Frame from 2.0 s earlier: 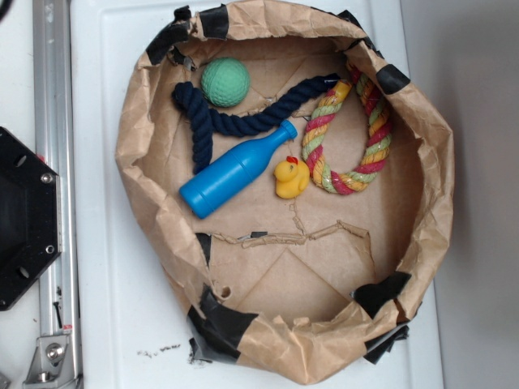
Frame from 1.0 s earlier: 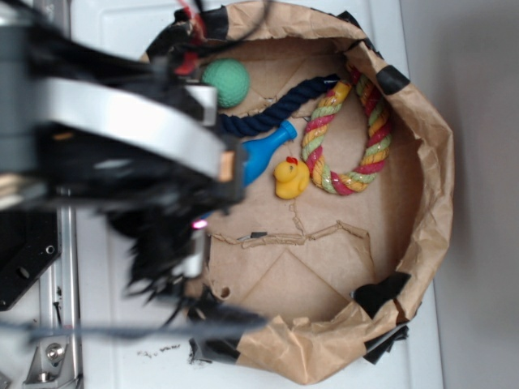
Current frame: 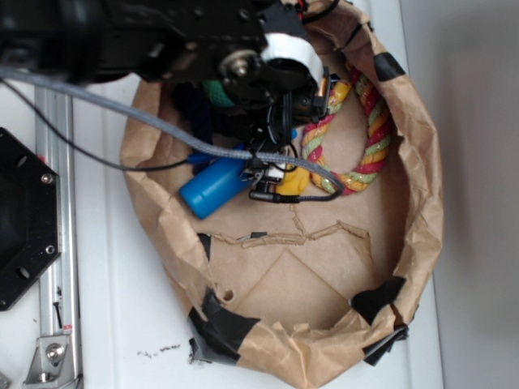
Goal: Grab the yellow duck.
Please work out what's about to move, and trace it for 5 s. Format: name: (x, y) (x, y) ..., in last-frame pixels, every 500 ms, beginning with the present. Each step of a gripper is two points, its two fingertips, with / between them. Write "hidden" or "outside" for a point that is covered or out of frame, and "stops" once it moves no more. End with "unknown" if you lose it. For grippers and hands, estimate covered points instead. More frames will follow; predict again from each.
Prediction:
yellow rubber duck: (291, 177) (306, 189) (330, 205) (343, 209) (345, 208) (348, 207) (354, 207) stops
multicolored rope toy: (348, 134) (351, 135) (360, 137) (368, 139) (370, 138) (372, 137) (375, 135) stops
blue plastic bottle: (234, 171) (234, 173) (233, 177) (230, 181) (227, 180) stops
robot's right gripper: (281, 42)/(277, 118) (294, 71)/(289, 143) (313, 111)/(308, 182) (305, 134)/(303, 206) (302, 98)/(315, 174) (323, 111)/(345, 180) (337, 141)/(357, 208) (326, 192)/(339, 261) (321, 215)/(331, 286) (338, 200)/(352, 269) (344, 206)/(353, 249)

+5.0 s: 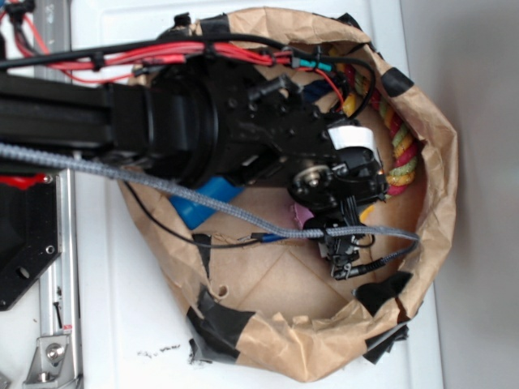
yellow rubber duck: (354, 207) (351, 209) (351, 209) (363, 205) (370, 200) (358, 199) (355, 199) (355, 199) (357, 199) (340, 206) (310, 217)
robot's right gripper: (344, 206)/(353, 249) (319, 210)/(324, 242) (290, 194)/(300, 245) (326, 166)/(353, 235) (360, 178)/(381, 238) (329, 197)/(339, 231) (281, 205)/(287, 238) (290, 162)/(322, 232) (347, 160)/(383, 223) (373, 181)/(405, 238) (336, 203)/(354, 239)

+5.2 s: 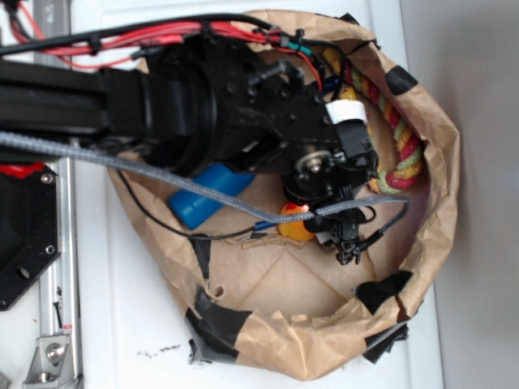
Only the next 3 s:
yellow rubber duck: (298, 221) (294, 221) hidden hidden (286, 218) (273, 213) (264, 210)
robot's right gripper: (327, 210)/(341, 238) (322, 211)/(331, 231) (306, 186)/(330, 244) (291, 176)/(319, 245) (305, 201)/(327, 259) (298, 211)/(315, 258) (287, 172)/(306, 230)

